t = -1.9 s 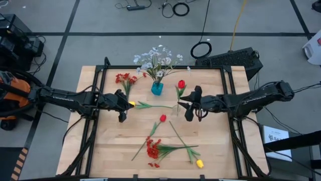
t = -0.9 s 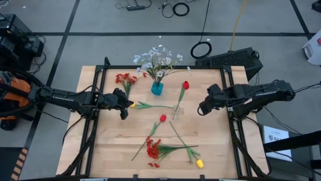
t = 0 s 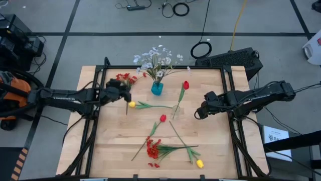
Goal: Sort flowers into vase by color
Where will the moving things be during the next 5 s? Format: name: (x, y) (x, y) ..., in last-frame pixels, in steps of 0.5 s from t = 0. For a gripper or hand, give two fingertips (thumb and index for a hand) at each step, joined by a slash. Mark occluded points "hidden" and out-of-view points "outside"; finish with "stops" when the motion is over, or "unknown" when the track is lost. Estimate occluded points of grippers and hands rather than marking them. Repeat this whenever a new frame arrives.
red flower sprig: (127, 84) (127, 84) (127, 84) (127, 84) (128, 84) (130, 84) (132, 84) (133, 83) (137, 85) (153, 92) (173, 90)
robot's left gripper: (128, 85)/(131, 87) (125, 89)/(128, 89) (123, 93)/(127, 94) (125, 93)/(129, 94) (125, 96)/(129, 97) (126, 97)/(127, 97) (119, 92)/(120, 92) (127, 90)/(127, 89) (141, 99)/(141, 99) (155, 104)/(156, 105) (175, 101)/(175, 102)
robot's right gripper: (206, 109)/(206, 109) (206, 109)/(206, 109) (204, 109)/(204, 109) (202, 109)/(202, 109) (202, 109)/(202, 109) (202, 109)/(202, 109) (202, 108)/(202, 108) (206, 118)/(206, 118) (198, 128)/(198, 128) stops

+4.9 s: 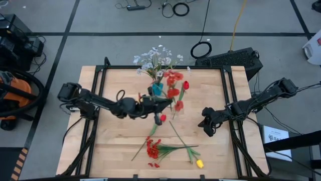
red flower sprig: (172, 90) (178, 92) (182, 94) (184, 97) (185, 103) stops
robot's left gripper: (172, 100)/(173, 101) (177, 101)/(178, 101) (180, 104)/(180, 104) (179, 102)/(180, 106) (179, 104)/(180, 109) (171, 105)/(172, 110) (157, 113)/(159, 117) (143, 115)/(143, 115) (136, 110)/(136, 110) (136, 109)/(137, 110) (139, 105)/(141, 108)
robot's right gripper: (198, 126)/(198, 126) (197, 126)/(197, 126) (197, 126)/(197, 126) (197, 126)/(197, 126) (197, 126)/(197, 126) (197, 125)/(197, 125) (196, 123)/(196, 123) (197, 119)/(197, 119) (201, 124)/(201, 124) (205, 133)/(205, 133) (206, 135)/(206, 135)

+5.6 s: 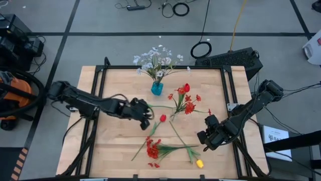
red tulip: (152, 132) (152, 132) (152, 132) (149, 130) (160, 96) (174, 90) (175, 89) (178, 95) (180, 98) (182, 102) (183, 104)
hand on the right: outside outside outside outside outside outside outside (40, 107)/(42, 111) (79, 52)/(82, 56) (124, 47)/(123, 52) outside
robot's left gripper: (150, 111)/(152, 115) (157, 118)/(160, 121) (156, 122)/(158, 126) (156, 123)/(156, 123) (165, 92)/(165, 92) (178, 85)/(178, 85) (178, 83)/(178, 83) (180, 89)/(180, 89) (185, 97)/(185, 97) (184, 98)/(186, 102) (175, 99)/(177, 103)
robot's right gripper: (208, 133)/(208, 133) (208, 140)/(208, 140) (205, 139)/(205, 139) (205, 139)/(205, 139) stops

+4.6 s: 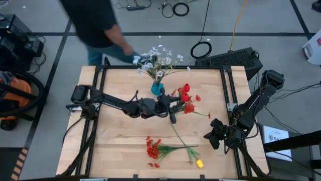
hand on the right: (132, 50)/(130, 54) outside outside outside (276, 26)/(281, 29) outside outside outside outside outside outside
robot's left gripper: (183, 98)/(185, 102) (173, 99)/(175, 103) (159, 101)/(161, 104) (154, 104)/(157, 106) (150, 110)/(153, 113) (141, 117)/(141, 117) (130, 118)/(130, 118) stops
robot's right gripper: (204, 137)/(204, 137) (203, 136)/(203, 136) (203, 136)/(203, 136) (203, 135)/(203, 135) (197, 137)/(197, 137) (183, 142)/(183, 142) (170, 152)/(170, 152) (169, 153)/(171, 148) (169, 155)/(169, 146) (169, 154)/(169, 145) (167, 152)/(167, 147)

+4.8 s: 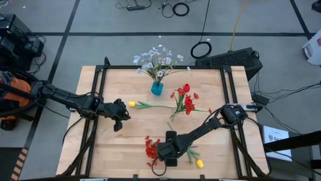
dense red flower bunch: (160, 150) (159, 135) (158, 120) (162, 109) (167, 99) (172, 89) (170, 89) (167, 93) (168, 100) (170, 109) (171, 108)
robot's right gripper: (167, 154)/(167, 145) (165, 148)/(165, 148) (162, 126)/(162, 126) (173, 110)/(173, 110) (171, 99)/(171, 99) (173, 90)/(173, 90) (170, 92)/(170, 92) (168, 97)/(168, 97) (166, 104)/(170, 102) (168, 114)/(171, 111) (173, 116)/(176, 113)

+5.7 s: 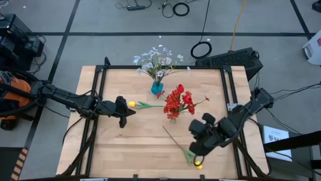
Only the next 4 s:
robot's left gripper: (136, 112)/(136, 113) (136, 103)/(138, 104) (146, 102)/(148, 101) (147, 99)/(149, 98) (144, 105)/(147, 104) (141, 104)/(142, 102) (140, 107)/(142, 104) (138, 108)/(140, 106) (139, 108)/(139, 107)
robot's right gripper: (192, 133)/(192, 133) (204, 129)/(204, 129) (209, 122)/(209, 122) (209, 120)/(209, 120) (210, 119)/(210, 119) (208, 116)/(208, 116) stops

